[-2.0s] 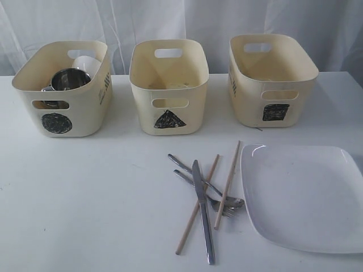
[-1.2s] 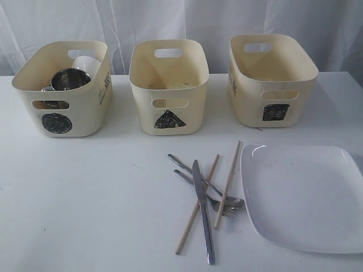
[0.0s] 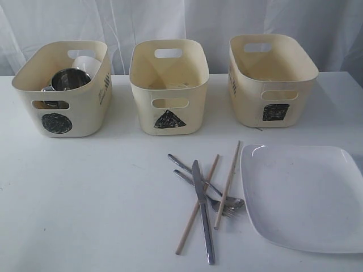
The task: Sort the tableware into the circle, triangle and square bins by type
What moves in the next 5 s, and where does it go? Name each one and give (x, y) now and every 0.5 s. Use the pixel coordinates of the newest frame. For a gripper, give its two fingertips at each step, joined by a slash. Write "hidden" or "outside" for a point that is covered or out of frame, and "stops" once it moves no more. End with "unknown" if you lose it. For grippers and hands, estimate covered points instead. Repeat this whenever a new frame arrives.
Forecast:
robot's right gripper: outside outside outside outside outside outside outside outside (344, 11)/(358, 9) (321, 19)/(335, 16) (322, 52)/(335, 54)

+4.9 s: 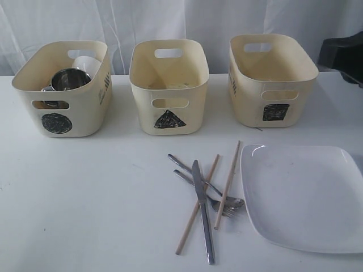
robot's right gripper: (322, 47)/(334, 49) (324, 56)/(338, 54) (337, 162)/(351, 156) (235, 178)/(264, 166) (202, 197)/(230, 188) (183, 210)/(210, 201) (189, 222)/(214, 211) (190, 226)/(214, 215) (189, 223)/(213, 212) (182, 209)/(208, 202) (187, 210)/(211, 201)

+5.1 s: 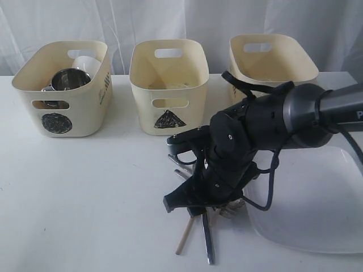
steel table knife: (202, 211) (204, 212) (204, 212) (204, 212) (204, 212) (204, 212) (204, 212) (202, 212) (192, 208) (183, 187) (172, 135)
wooden chopstick: (198, 205) (198, 205) (198, 205) (198, 205) (198, 205) (198, 205) (198, 205) (197, 204) (193, 202) stops
robot's right gripper: (188, 213)/(213, 203) (194, 221)/(217, 211) (189, 211)/(213, 199) (187, 214)/(210, 202) (188, 217)/(211, 204) (192, 223)/(215, 209) (184, 220)/(207, 206) (191, 235)/(213, 220) (200, 230)/(206, 226) (192, 209)/(198, 206) (174, 160)/(180, 157)

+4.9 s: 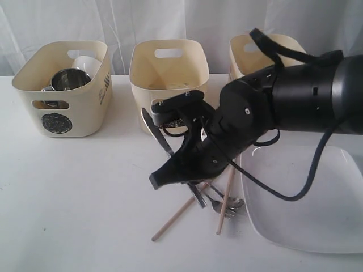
steel table knife: (172, 157) (172, 47) (166, 39) (167, 77) (169, 105) stops
robot's right gripper: (180, 178)/(186, 174) (176, 73)/(182, 72) (163, 45)/(168, 44) (162, 65)/(171, 63) (163, 52)/(179, 49) (192, 97)/(210, 92) (212, 187)/(231, 182) (208, 177)/(228, 181) (209, 188)/(228, 191) (217, 180)/(235, 184) (219, 184)/(238, 188)

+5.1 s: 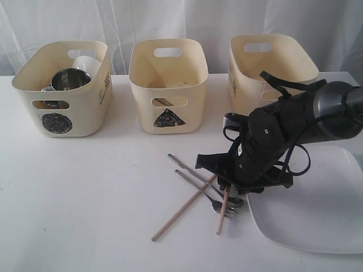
wooden chopstick: (229, 189) (229, 189) (231, 183) (227, 142) (211, 67) (187, 40) (168, 35) (171, 66) (172, 72) stops
robot's right gripper: (220, 185)/(238, 189) (224, 187)/(234, 189) (227, 187)/(231, 188) (225, 149)/(230, 150) (212, 76)/(216, 76) (177, 10)/(181, 10) (163, 31)/(167, 30) (159, 45)/(179, 43) (189, 168)/(212, 162) (195, 210)/(212, 194) (203, 214)/(211, 192)

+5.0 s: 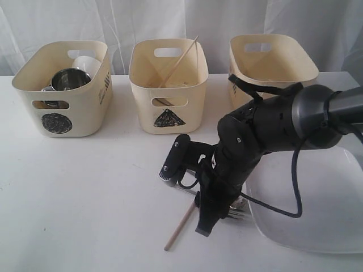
wooden chopstick: (172, 72) (172, 72) (172, 72) (172, 72) (172, 72) (172, 72) (175, 70) (182, 64) (181, 70) (176, 82) (173, 91)
steel fork: (209, 201) (208, 202) (207, 204) (201, 191) (184, 140) (174, 77) (167, 39) hidden hidden hidden hidden
robot's right gripper: (203, 214)/(211, 192) (204, 219)/(211, 198) (207, 210)/(208, 207) (206, 200)/(207, 198) (181, 143)/(182, 142) (168, 57)/(170, 56) (159, 47)/(161, 46) (162, 56)/(171, 53) (165, 64)/(184, 58) (202, 148)/(218, 135) (211, 202)/(225, 186)

